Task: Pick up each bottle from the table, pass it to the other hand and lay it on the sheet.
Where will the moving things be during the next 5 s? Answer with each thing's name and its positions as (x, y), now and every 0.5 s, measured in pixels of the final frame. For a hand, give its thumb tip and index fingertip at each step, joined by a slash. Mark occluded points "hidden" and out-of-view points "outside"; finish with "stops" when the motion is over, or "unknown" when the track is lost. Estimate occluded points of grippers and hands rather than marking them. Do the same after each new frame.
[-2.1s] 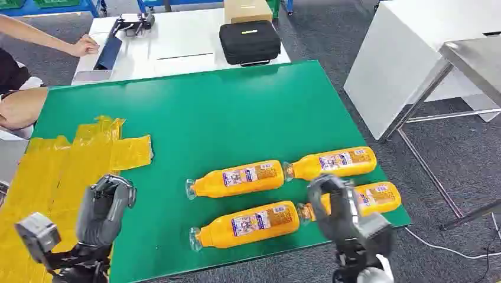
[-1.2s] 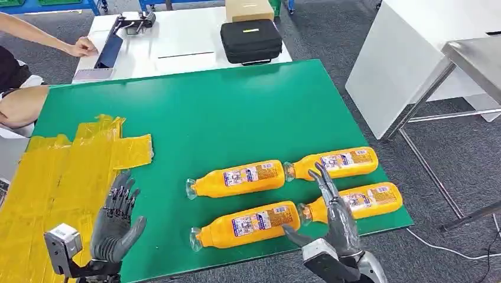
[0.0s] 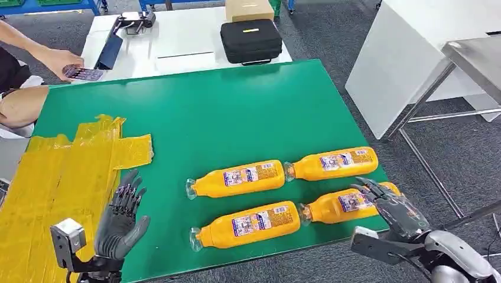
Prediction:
orange juice bottle: (354, 203) (354, 203) (354, 203) (354, 203) (354, 203) (353, 207) (352, 210) (352, 210) (353, 210) (344, 186) (334, 163)
orange juice bottle: (248, 226) (248, 226) (248, 226) (248, 226) (248, 226) (248, 226) (248, 226) (248, 226) (250, 227) (243, 228) (237, 230)
smartphone: (85, 73) (19, 83) hidden hidden hidden hidden hidden hidden hidden hidden hidden
left robot hand: (147, 218)/(136, 170) (150, 215)/(141, 171) (152, 212)/(143, 172) (153, 210)/(144, 172) (154, 209)/(143, 174) (155, 209)/(143, 174) (155, 209)/(143, 174) (154, 206)/(142, 173) (155, 206)/(143, 174) (160, 207)/(151, 165) (165, 207)/(159, 155)
right robot hand: (362, 231)/(352, 185) (378, 223)/(372, 187) (381, 212)/(375, 178) (380, 199)/(375, 166) (364, 213)/(358, 179) (360, 221)/(353, 188) (358, 224)/(352, 191) (357, 224)/(357, 193) (356, 225)/(359, 195) (338, 204)/(352, 179) (319, 183)/(345, 164)
human hand (person's left) on the right: (67, 79)/(81, 68) (19, 80)/(32, 83) (9, 79)/(22, 80) (9, 77)/(21, 73) (8, 88)/(19, 84) (6, 88)/(20, 85) stops

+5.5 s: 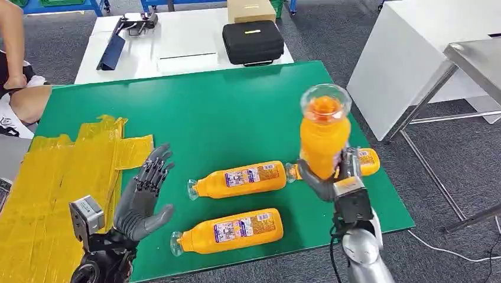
orange juice bottle: (325, 139) (277, 150) (229, 161) (182, 172) (177, 176) (176, 177) (167, 175) (131, 168) (70, 156) (45, 177) (55, 205)
left robot hand: (171, 207)/(168, 145) (178, 204)/(174, 136) (186, 200)/(181, 127) (193, 197)/(187, 118) (194, 194)/(183, 119) (194, 193)/(185, 132) (185, 189)/(179, 146) (155, 176)/(137, 137) (108, 159)/(67, 127) (100, 178)/(81, 141) (97, 205)/(93, 171)
right robot hand: (301, 163)/(338, 149) (264, 178)/(292, 151) (227, 194)/(246, 154) (190, 210)/(200, 157) (185, 213)/(195, 163) (183, 214)/(194, 165) (186, 210)/(194, 157) (212, 195)/(223, 134) (258, 176)/(292, 113) (288, 170)/(339, 112) (301, 189)/(338, 129)

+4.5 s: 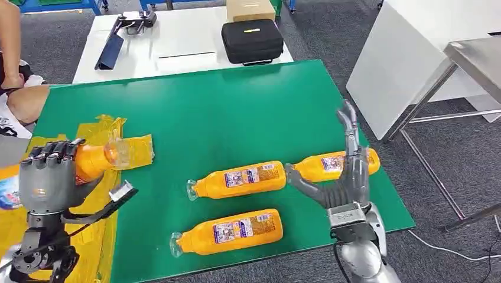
orange juice bottle: (45, 177) (55, 205) (69, 205) (89, 208) (91, 208) (89, 202) (91, 202) (91, 202) (91, 202) (89, 197) (84, 185)
orange juice bottle: (230, 231) (230, 231) (230, 231) (230, 231) (230, 231) (230, 231) (230, 231) (230, 231) (230, 230) (235, 217) (249, 186)
left robot hand: (100, 178)/(81, 141) (97, 205)/(93, 171) (104, 203)/(103, 174) (125, 202)/(122, 160) (136, 193)/(118, 154) (136, 182)/(103, 142) (129, 182)/(97, 137) (129, 181)/(97, 135) (132, 178)/(100, 132) (133, 178)/(104, 132) (131, 182)/(108, 137)
right robot hand: (288, 170)/(339, 112) (301, 189)/(338, 129) (294, 195)/(322, 134) (272, 216)/(284, 155) (264, 226)/(265, 170) (257, 235)/(250, 184) (249, 245)/(241, 196) (243, 254)/(232, 208) (242, 252)/(235, 209) (245, 241)/(244, 200) (253, 217)/(264, 177)
human hand (person's left) on the right: (5, 88)/(20, 85) (6, 88)/(20, 85) (9, 89)/(23, 87) (9, 89)/(23, 87) (9, 89)/(23, 86) (13, 100)/(28, 100) (17, 117)/(35, 121) outside outside (8, 89)/(21, 112) (8, 86)/(19, 106)

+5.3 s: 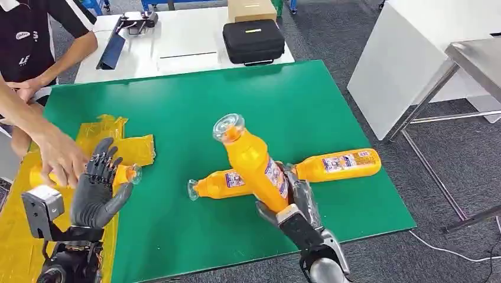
orange juice bottle: (81, 177) (92, 127) (102, 77) (104, 67) stops
orange juice bottle: (257, 167) (250, 157) (244, 147) (238, 146) (209, 158) (185, 174) (182, 180) (184, 185) (176, 182) (168, 179) (132, 171)
smartphone: (11, 117) (17, 116) (22, 114) (23, 112) (27, 115) (23, 118) (23, 117) (20, 117) stops
left robot hand: (130, 184)/(111, 139) (149, 193)/(142, 138) (168, 202)/(173, 136) (175, 201)/(182, 134) (180, 197)/(181, 132) (178, 193)/(181, 126) (181, 192)/(185, 131) (186, 188)/(196, 152) (175, 179)/(184, 150) (164, 171)/(172, 148) (147, 169)/(151, 145)
right robot hand: (258, 203)/(276, 163) (252, 194)/(272, 154) (246, 185)/(267, 145) (239, 182)/(259, 142) (219, 195)/(231, 150) (199, 209)/(202, 162) (195, 216)/(198, 170) (197, 221)/(203, 173) (201, 214)/(209, 159) (204, 207)/(215, 145) (225, 192)/(240, 130)
human hand (person's left) on the right: (8, 84)/(19, 102) (17, 93)/(27, 108) (26, 101)/(35, 114) (30, 107)/(38, 115) (21, 103)/(38, 116) (21, 99)/(36, 123) (19, 102)/(36, 121) (16, 103)/(32, 118) (20, 105)/(32, 116) (24, 107)/(33, 114) (26, 108)/(33, 114)
human hand (person's right) on the left: (88, 162)/(81, 181) (89, 119)/(94, 132) (91, 77)/(107, 84) (50, 50)/(64, 59) outside outside outside outside outside outside outside

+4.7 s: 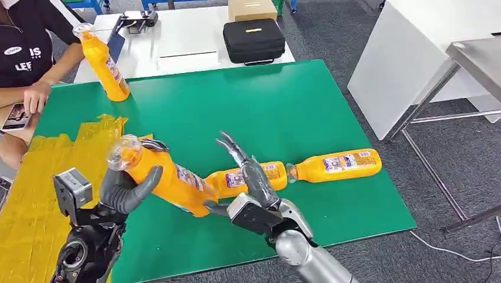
orange juice bottle: (165, 178) (110, 166) (66, 155) (70, 160) (90, 181) (102, 182) (110, 187) stops
left robot hand: (160, 168)/(167, 148) (139, 169)/(141, 144) (123, 170)/(121, 141) (123, 176)/(125, 148) (127, 195)/(132, 163) (137, 193)/(141, 155) (150, 186)/(149, 145) (157, 183)/(133, 132) (149, 174)/(125, 116) (149, 172)/(124, 111) (152, 171)/(127, 111)
right robot hand: (206, 204)/(217, 140) (238, 184)/(255, 123) (265, 168)/(287, 108) (271, 168)/(294, 109) (284, 176)/(299, 120) (283, 180)/(291, 125) (279, 184)/(276, 131) (261, 179)/(250, 131) (249, 178)/(239, 140) (248, 190)/(237, 157) (255, 200)/(242, 168)
human hand (person's left) on the right: (26, 108)/(33, 113) (25, 107)/(34, 115) (25, 107)/(35, 117) (26, 109)/(35, 116) (26, 108)/(35, 116) (28, 107)/(36, 114) (27, 106)/(38, 114) (21, 97)/(38, 114) (31, 107)/(37, 113) (32, 105)/(37, 114) (37, 99)/(43, 110)

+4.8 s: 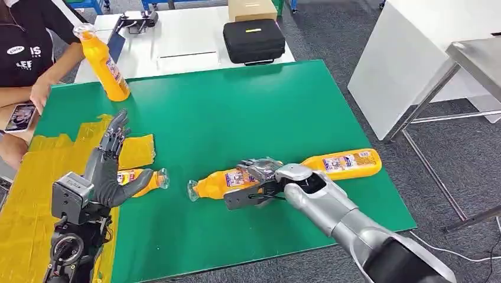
orange juice bottle: (110, 187) (110, 187) (95, 175) (80, 164) (70, 113) (68, 77) stops
orange juice bottle: (239, 181) (243, 188) (249, 158) (255, 128) (265, 114) (240, 134) (203, 146) (187, 142) (168, 145) stops
left robot hand: (151, 171)/(126, 111) (153, 170)/(128, 111) (154, 175)/(134, 114) (154, 179)/(139, 116) (166, 182)/(158, 113) (185, 186)/(182, 114) (193, 192)/(186, 117) (197, 180)/(181, 108) (191, 168)/(181, 93) (190, 167)/(187, 104) (189, 166)/(191, 127)
right robot hand: (250, 196)/(237, 166) (261, 205)/(249, 171) (257, 180)/(260, 145) (253, 156)/(272, 120) (248, 148)/(282, 119) (227, 172)/(262, 139) (204, 187)/(227, 143) (186, 186)/(213, 140) (168, 194)/(196, 147) stops
human hand (person's left) on the right: (34, 102)/(40, 113) (42, 95)/(47, 104) (41, 96)/(45, 106) (39, 97)/(42, 107) (38, 93)/(41, 102) outside outside (30, 106)/(37, 118) (25, 104)/(31, 119) stops
human hand (person's right) on the left: outside (41, 53)/(52, 64) (43, 85)/(52, 104) (46, 118)/(52, 144) (57, 108)/(74, 127) (64, 90)/(87, 100) (38, 79)/(51, 88) outside outside outside outside

